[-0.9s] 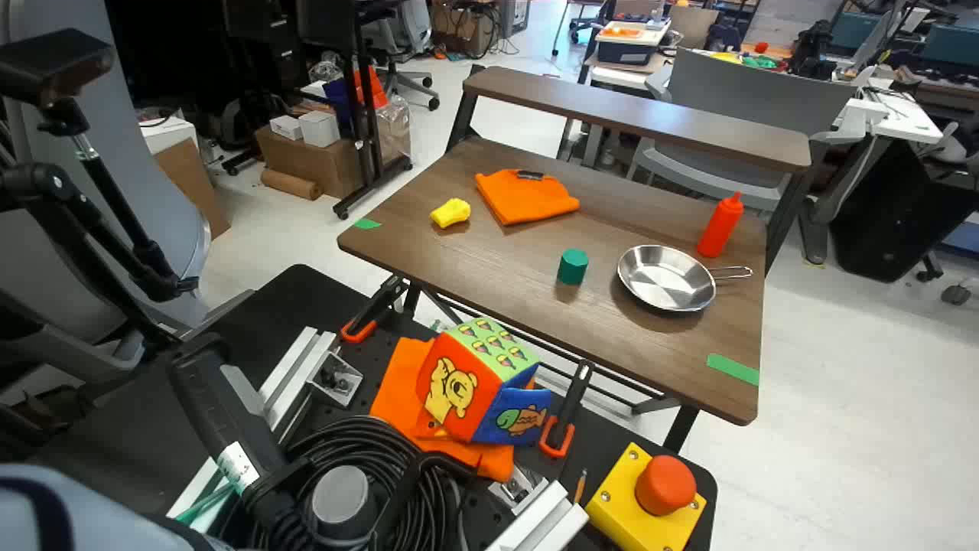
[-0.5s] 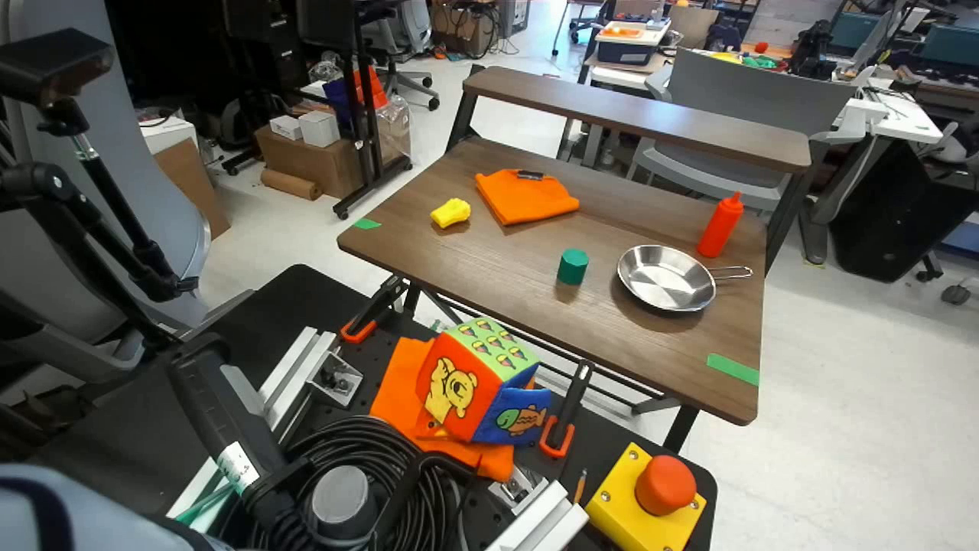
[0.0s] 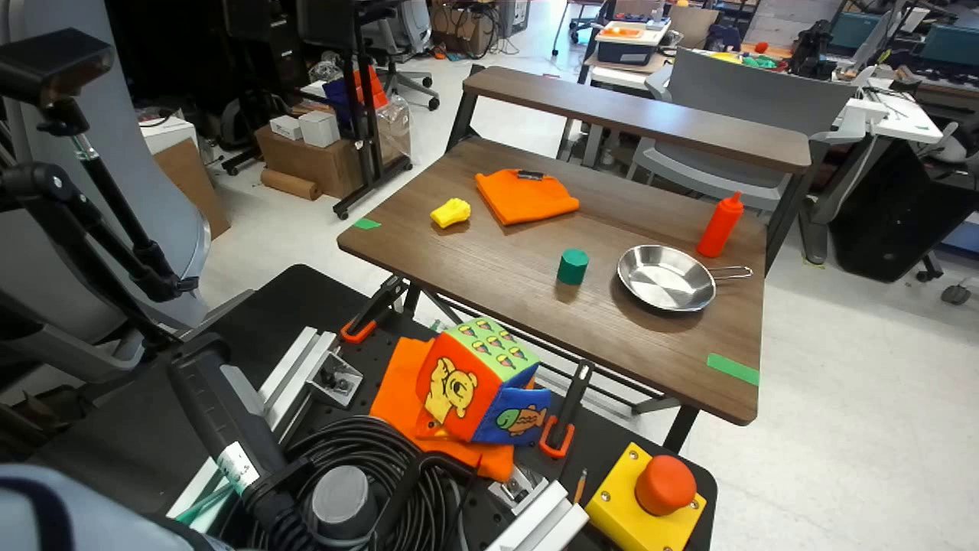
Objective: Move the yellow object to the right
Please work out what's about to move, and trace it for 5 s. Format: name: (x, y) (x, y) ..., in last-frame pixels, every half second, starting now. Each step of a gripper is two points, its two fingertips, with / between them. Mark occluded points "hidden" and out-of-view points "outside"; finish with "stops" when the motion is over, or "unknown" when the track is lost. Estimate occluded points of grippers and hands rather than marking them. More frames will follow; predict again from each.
yellow sponge: (450, 213) (450, 213) (450, 213) (450, 213) (450, 213) (450, 213) (450, 213) (450, 213) (455, 207) (462, 196) (474, 205)
gripper: (331, 39)/(258, 37) (333, 43)/(260, 40) (427, 66)/(364, 42) (478, 102)/(432, 74) (471, 146)/(435, 127) (466, 179)/(436, 164) (467, 202)/(439, 188) (462, 224)/(436, 213) (456, 223)/(444, 218) (460, 195)/(453, 192) (467, 240)/(459, 240)

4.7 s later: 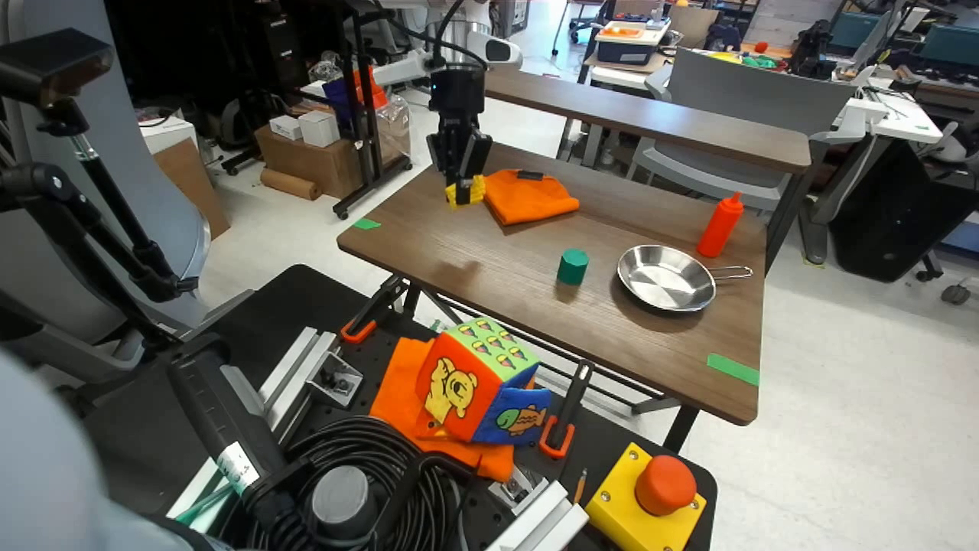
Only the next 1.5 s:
yellow sponge: (465, 190) (483, 219) (500, 248) (514, 271)
gripper: (463, 203)/(455, 201) (477, 262)/(468, 261) (498, 288)/(491, 287) (513, 282)/(503, 282)

